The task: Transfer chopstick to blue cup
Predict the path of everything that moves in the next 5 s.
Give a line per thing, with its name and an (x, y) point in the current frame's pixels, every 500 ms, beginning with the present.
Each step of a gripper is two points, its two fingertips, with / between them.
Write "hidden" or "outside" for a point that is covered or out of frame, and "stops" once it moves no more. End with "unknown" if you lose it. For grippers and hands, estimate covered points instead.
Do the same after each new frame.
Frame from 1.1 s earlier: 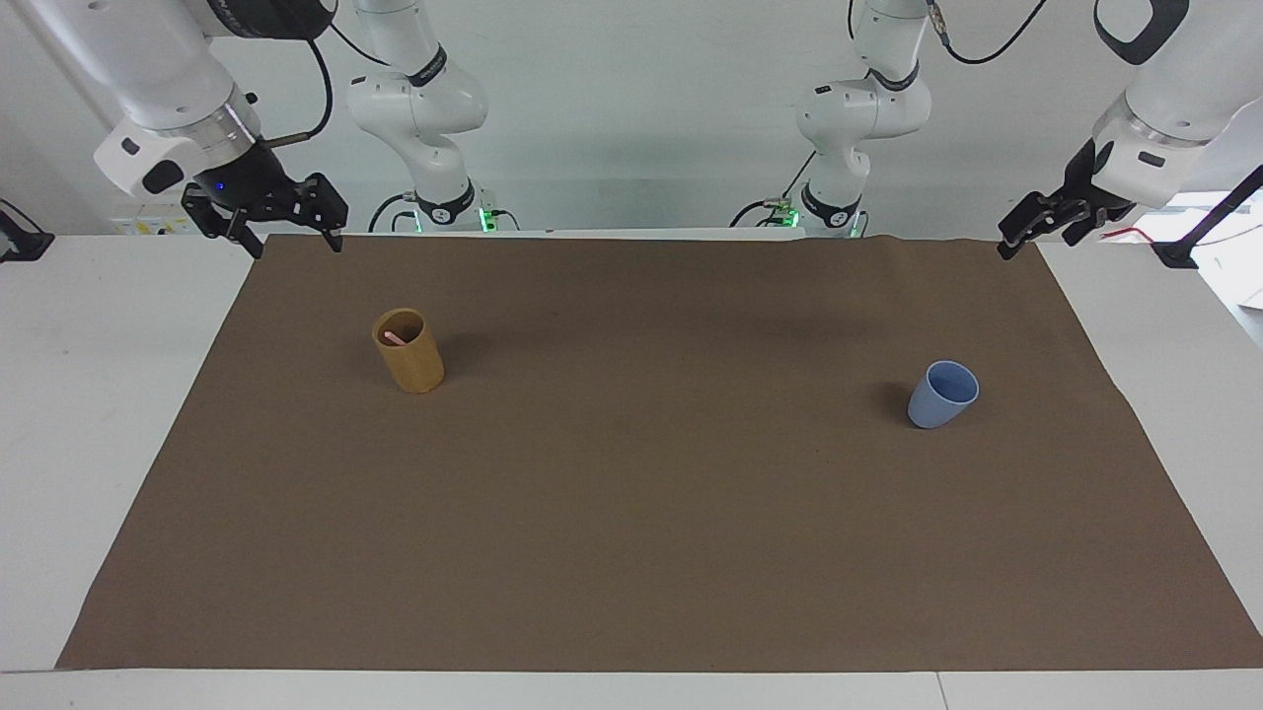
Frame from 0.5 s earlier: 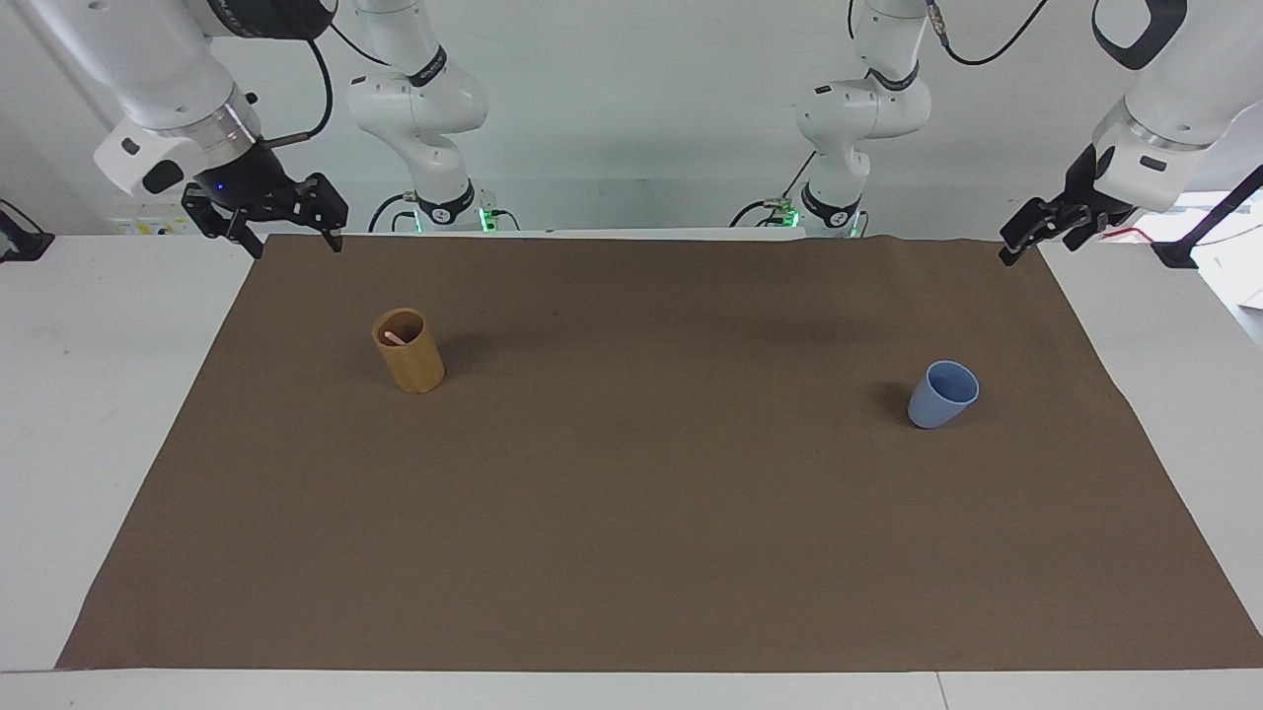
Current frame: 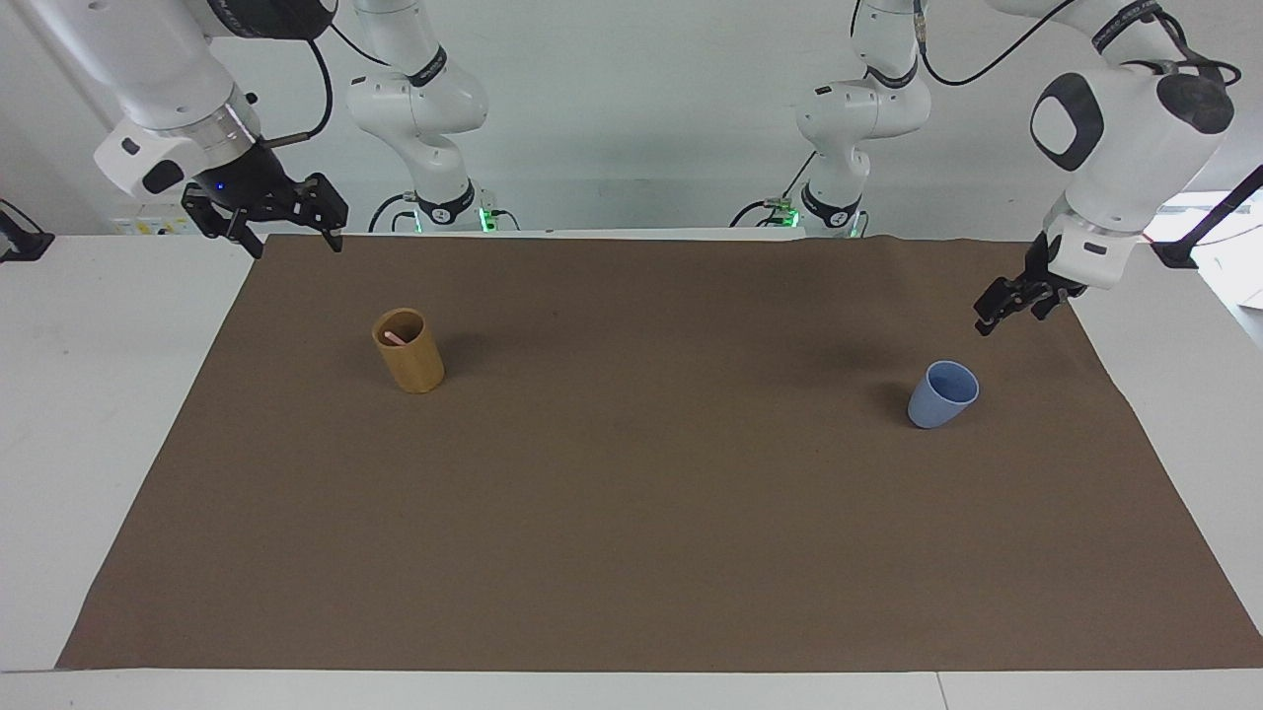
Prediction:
blue cup: (943, 394) (943, 394) (945, 394) (904, 406) (744, 377) (713, 373) stops
robot's left gripper: (987, 331)/(1039, 315) (964, 381)/(1010, 366) (973, 387)/(991, 381) (929, 392)/(932, 391) (760, 364)/(763, 363) (734, 360)/(737, 358) (720, 366)/(753, 349) (783, 354)/(827, 326) (986, 304)/(1041, 287) (990, 260)/(1052, 251) (986, 255)/(1048, 247)
robot's right gripper: (261, 253)/(335, 247) (261, 253)/(335, 247) (261, 253)/(335, 247) (257, 252)/(331, 247) (243, 249)/(319, 247) (243, 269)/(319, 266) (298, 322)/(367, 308) (348, 338)/(411, 321) (364, 357)/(420, 341) (380, 349)/(422, 336) (389, 347)/(413, 340)

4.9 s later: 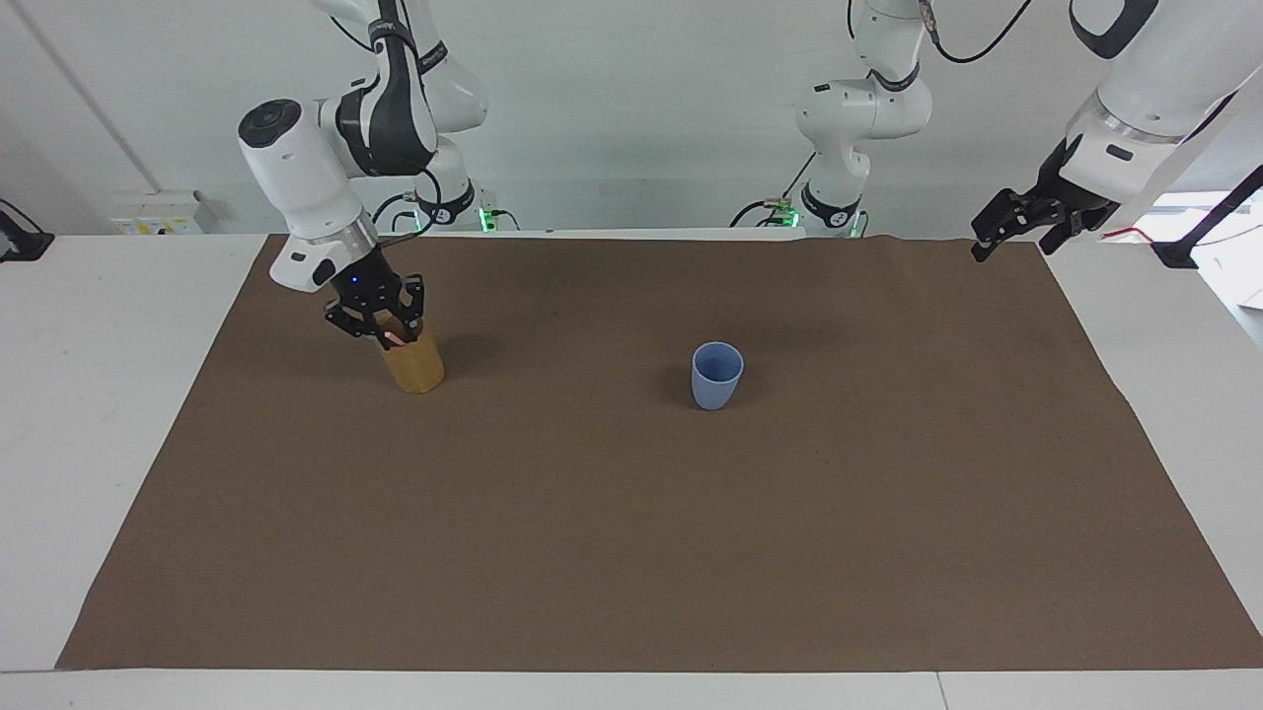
pink chopstick: (407, 351) (407, 353) (401, 346) (421, 288) (546, 272) (716, 303) (738, 337) (728, 345) (720, 377) stops
robot's right gripper: (389, 347)/(414, 339) (394, 347)/(407, 343) (389, 340)/(394, 338) (357, 259)/(364, 257) (564, 251)/(571, 249) (717, 306)/(724, 306) (738, 331)/(743, 331) (728, 337)/(733, 336) (707, 344)/(734, 340) (630, 330)/(702, 327) (318, 262)/(400, 265)

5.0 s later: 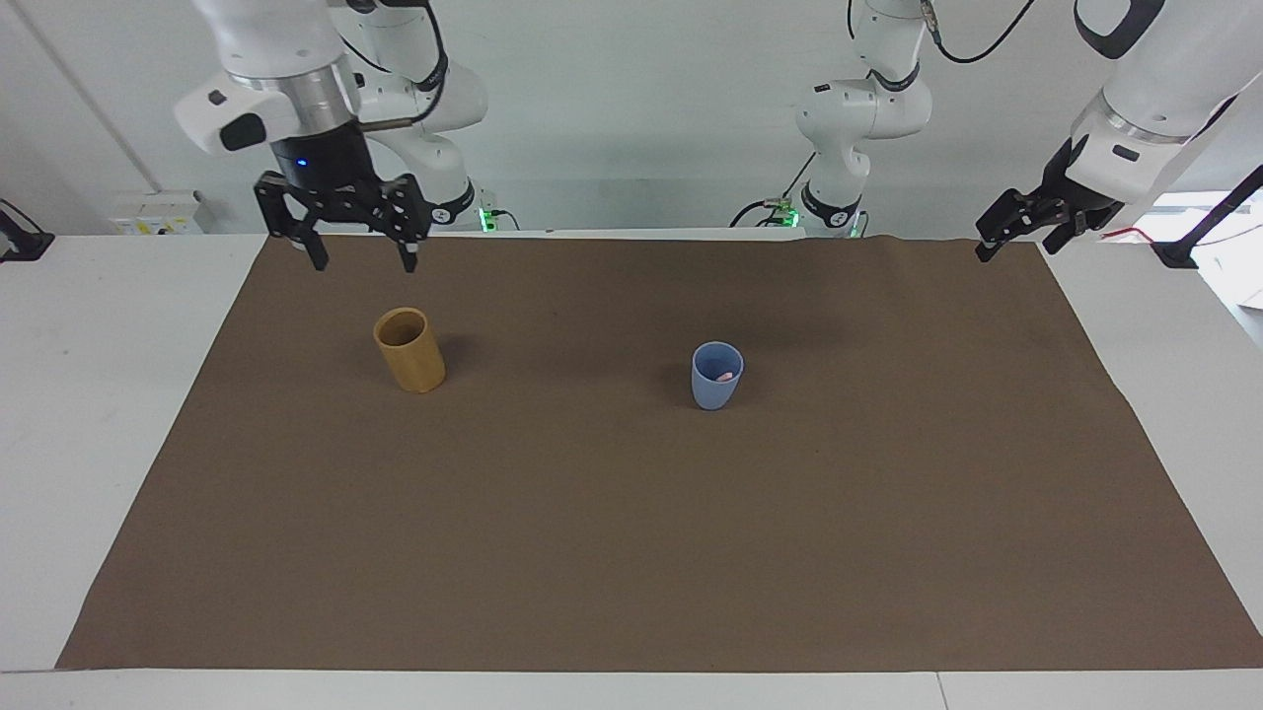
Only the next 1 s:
robot's right gripper: (327, 268)/(409, 270) (225, 242)/(302, 239) (238, 225)/(312, 219)

